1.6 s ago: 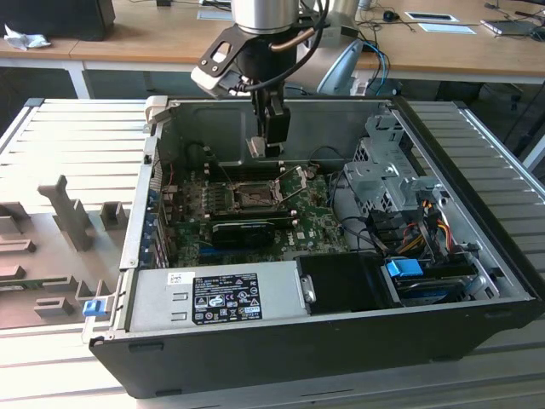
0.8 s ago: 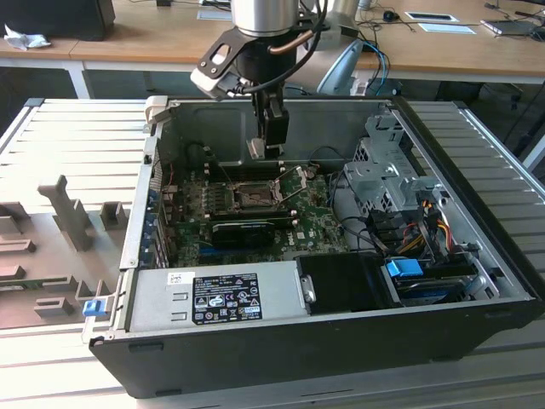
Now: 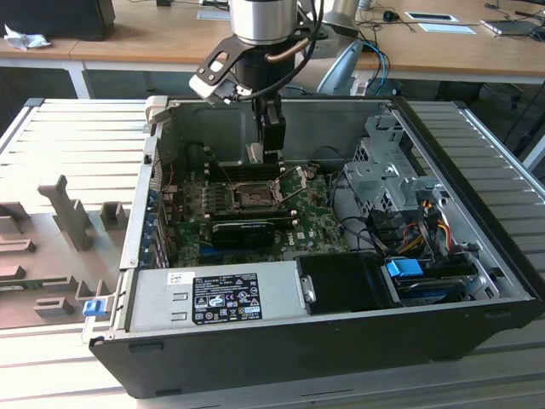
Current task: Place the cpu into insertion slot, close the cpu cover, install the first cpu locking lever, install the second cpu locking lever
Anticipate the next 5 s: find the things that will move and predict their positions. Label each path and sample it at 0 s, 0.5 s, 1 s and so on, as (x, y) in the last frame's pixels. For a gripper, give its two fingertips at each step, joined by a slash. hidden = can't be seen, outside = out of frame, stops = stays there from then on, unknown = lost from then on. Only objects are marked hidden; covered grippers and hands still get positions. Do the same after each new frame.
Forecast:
silver square CPU: (264, 153) (264, 157) (263, 160) (263, 162) (263, 163) (263, 165) (263, 166) (263, 167) (262, 168) (262, 171) (262, 174)
gripper: (272, 168)/(266, 150) (271, 173)/(266, 154) (270, 176)/(265, 158) (270, 178)/(265, 160) (270, 179)/(265, 161) (270, 181)/(265, 162) (270, 182)/(265, 163) (270, 183)/(265, 164) (269, 183)/(264, 165) (268, 187)/(264, 168) (268, 190)/(263, 171)

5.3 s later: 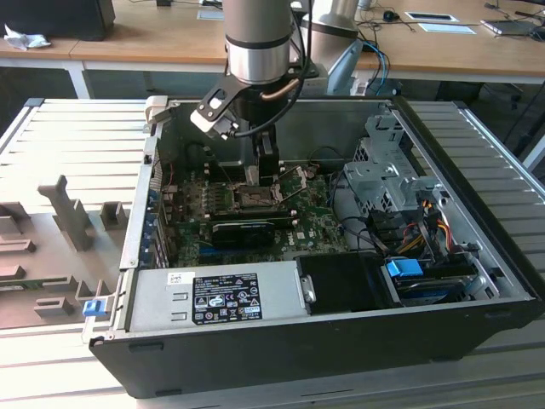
silver square CPU: (261, 176) (261, 179) (261, 182) (259, 184) (258, 186) (256, 189) stops
gripper: (268, 192)/(263, 173) (268, 195)/(264, 177) (266, 199)/(264, 180) (264, 200)/(262, 182) (262, 202)/(259, 184) (260, 205)/(257, 187) stops

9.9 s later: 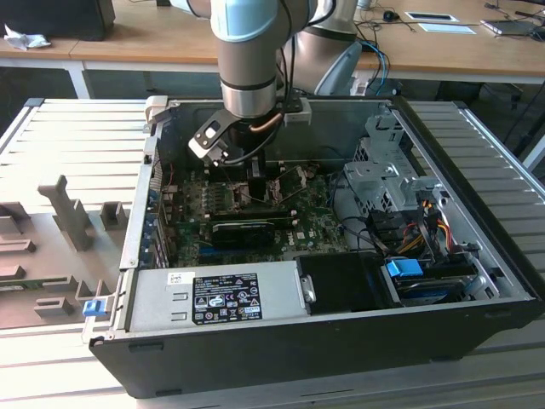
gripper: (259, 209)/(257, 188) (259, 206)/(257, 192) (259, 201)/(258, 196) (258, 198)/(258, 198) stops

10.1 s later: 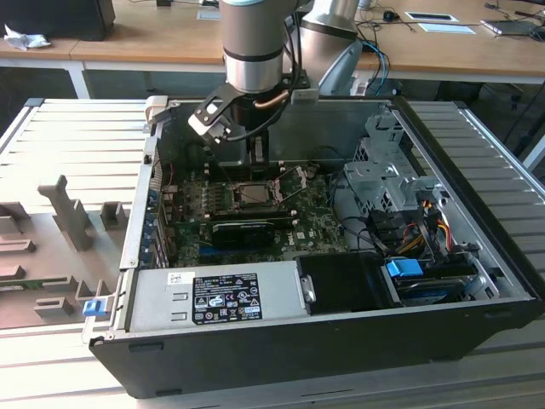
gripper: (260, 185)/(260, 184) (260, 183)/(260, 183) (260, 181)/(260, 181) (260, 180)/(260, 180) (260, 179)/(260, 179) (260, 178)/(260, 178) (260, 177)/(260, 176) (261, 175)/(261, 175) (264, 175)/(264, 175) (266, 175)/(266, 175) (270, 175)/(270, 175)

